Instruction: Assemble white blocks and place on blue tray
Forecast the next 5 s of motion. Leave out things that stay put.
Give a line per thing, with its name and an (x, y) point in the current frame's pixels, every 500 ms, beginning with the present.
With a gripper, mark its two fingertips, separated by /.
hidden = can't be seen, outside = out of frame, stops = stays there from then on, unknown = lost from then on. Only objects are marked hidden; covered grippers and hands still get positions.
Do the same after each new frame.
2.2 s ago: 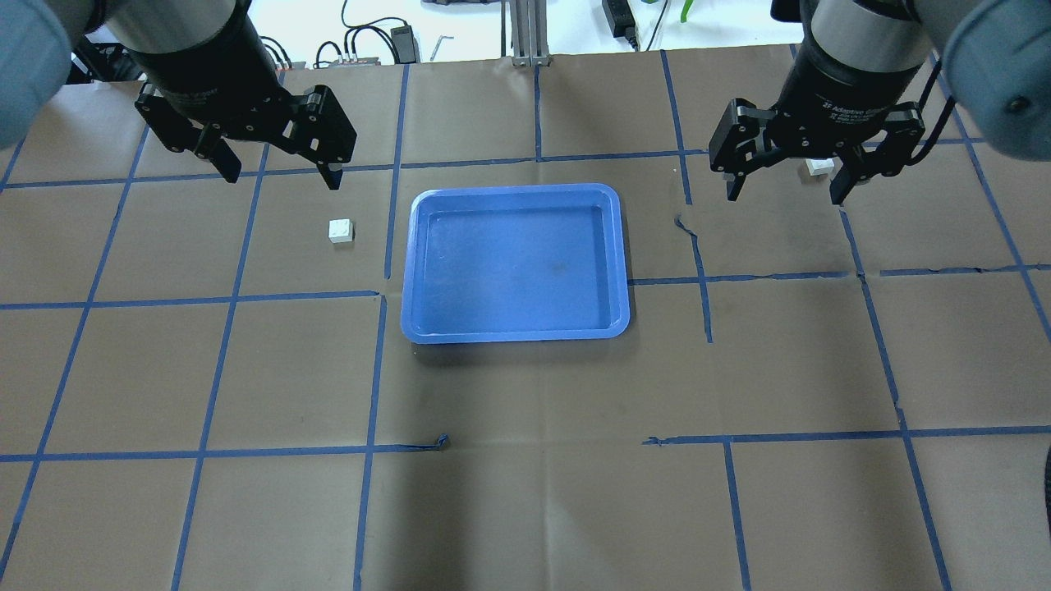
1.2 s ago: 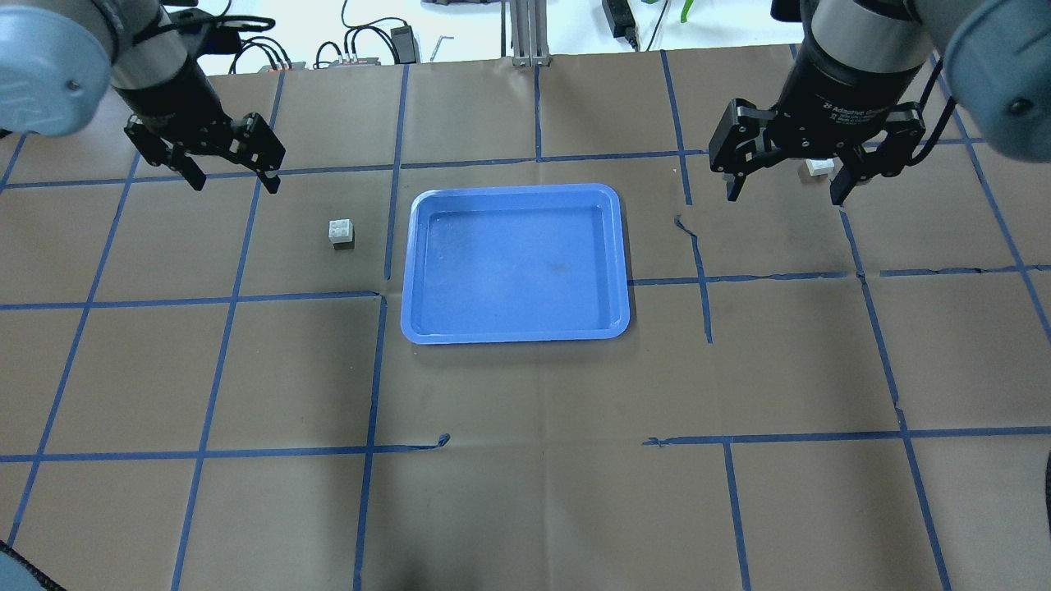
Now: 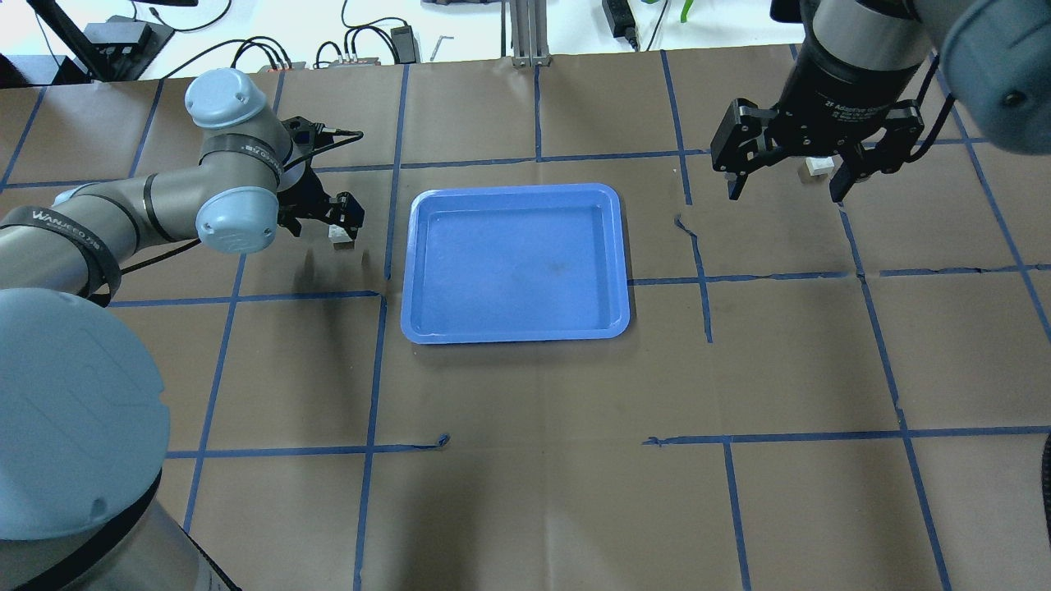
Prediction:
white block: (342, 231) (338, 231) (333, 219) hidden (475, 235) (487, 248) (498, 262) (498, 267) stops
robot's left gripper: (301, 230)/(352, 232) (317, 230)/(352, 231) (324, 225)/(343, 226) (364, 201)/(383, 206) (451, 217)/(465, 232) (481, 238)/(485, 257) (495, 258)/(497, 277) (497, 259)/(499, 288) (485, 223)/(488, 276) (422, 203)/(427, 264) (334, 185)/(370, 242)
robot's right gripper: (736, 193)/(829, 195) (767, 192)/(853, 180) (829, 192)/(900, 170) (829, 170)/(884, 141) (830, 165)/(870, 129) (834, 157)/(846, 112) (831, 149)/(819, 104) (830, 165)/(817, 122) (821, 187)/(807, 145) (821, 183)/(809, 146) (826, 172)/(818, 144)

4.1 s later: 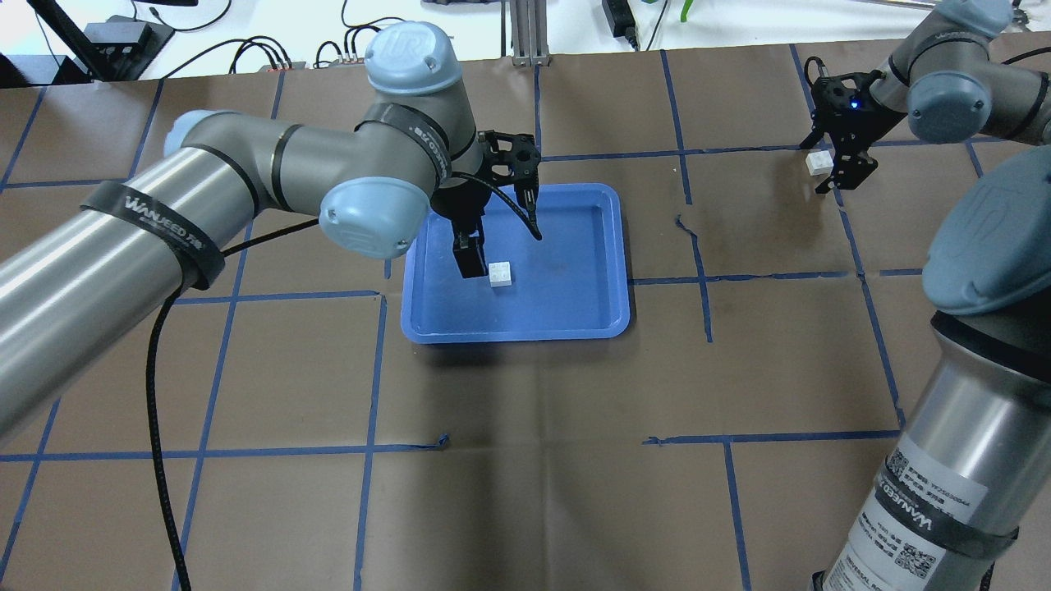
white block: (818, 164) (818, 162) (818, 159) (822, 147) (781, 126) (653, 147) (576, 198) (536, 245) (527, 268) (520, 271) (518, 272)
robot's left gripper: (475, 216)/(479, 271) (403, 201)/(412, 263) (311, 180)/(359, 232) (246, 185)/(332, 198) (233, 194)/(325, 189) stops
robot's right gripper: (820, 190)/(806, 148) (823, 179)/(812, 143) (825, 170)/(819, 148) (829, 158)/(824, 141) (791, 135)/(787, 117) (658, 159)/(657, 141) (554, 201)/(557, 183) (539, 262)/(542, 243) (532, 281)/(535, 263) (524, 283)/(527, 264) (523, 284)/(525, 265)

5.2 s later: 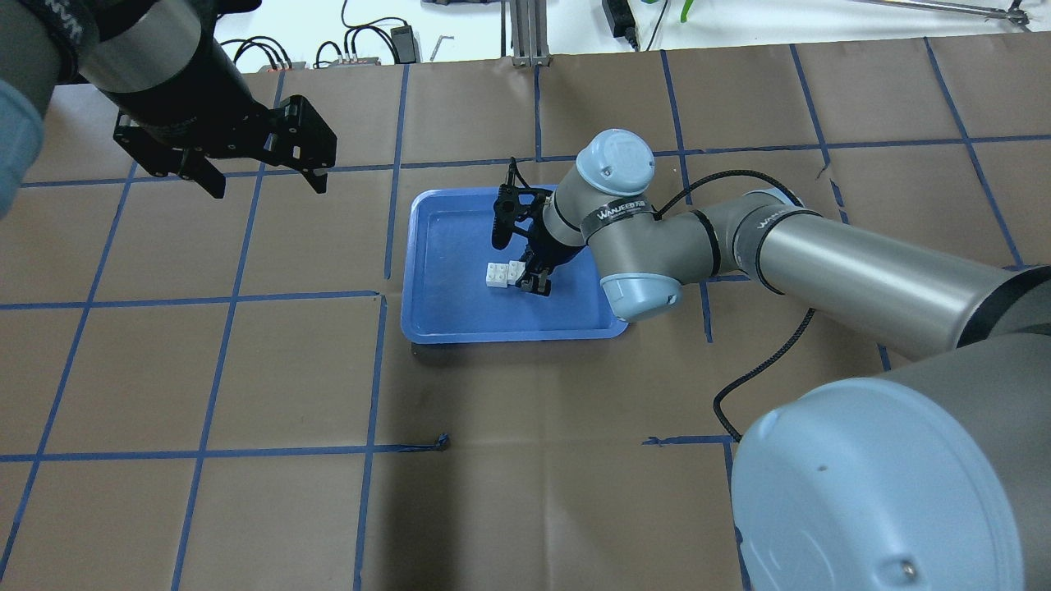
robot's right gripper: (522, 285)/(525, 266) (521, 286)/(524, 267) (520, 287)/(523, 268) (517, 291)/(519, 272) (516, 289)/(518, 269) (516, 288)/(518, 269) (516, 290)/(518, 267) (518, 292)/(523, 255) (550, 259)/(568, 211) (624, 225)/(666, 184) (726, 207)/(793, 182)

